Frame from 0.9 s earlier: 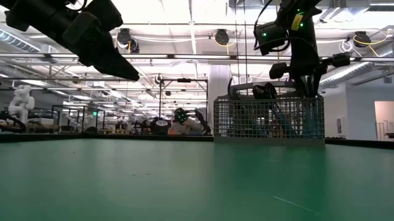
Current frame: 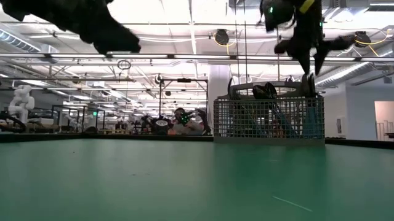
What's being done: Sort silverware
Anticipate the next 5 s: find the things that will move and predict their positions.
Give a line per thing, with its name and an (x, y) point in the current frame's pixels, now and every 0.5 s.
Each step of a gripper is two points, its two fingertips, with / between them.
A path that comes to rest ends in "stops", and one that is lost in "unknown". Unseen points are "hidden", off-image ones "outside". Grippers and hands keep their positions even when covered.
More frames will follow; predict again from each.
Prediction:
robot's left gripper: (140, 50)/(138, 44) (137, 11)/(134, 1) (119, 3)/outside (113, 23)/(107, 13) (102, 36)/(95, 26) (100, 43)/(92, 33) (99, 43)/(91, 32) (100, 44)/(93, 33) (101, 45)/(93, 34) (101, 52)/(94, 43) (102, 60)/(97, 51)
robot's right gripper: (320, 77)/(312, 77) (299, 36)/(295, 38) (283, 14)/(279, 20) (280, 25)/(276, 31) (283, 39)/(279, 45) (282, 35)/(278, 41) (292, 34)/(285, 41) (286, 62)/(284, 66) (294, 66)/(292, 71) (296, 77)/(293, 81) (305, 102)/(302, 104)

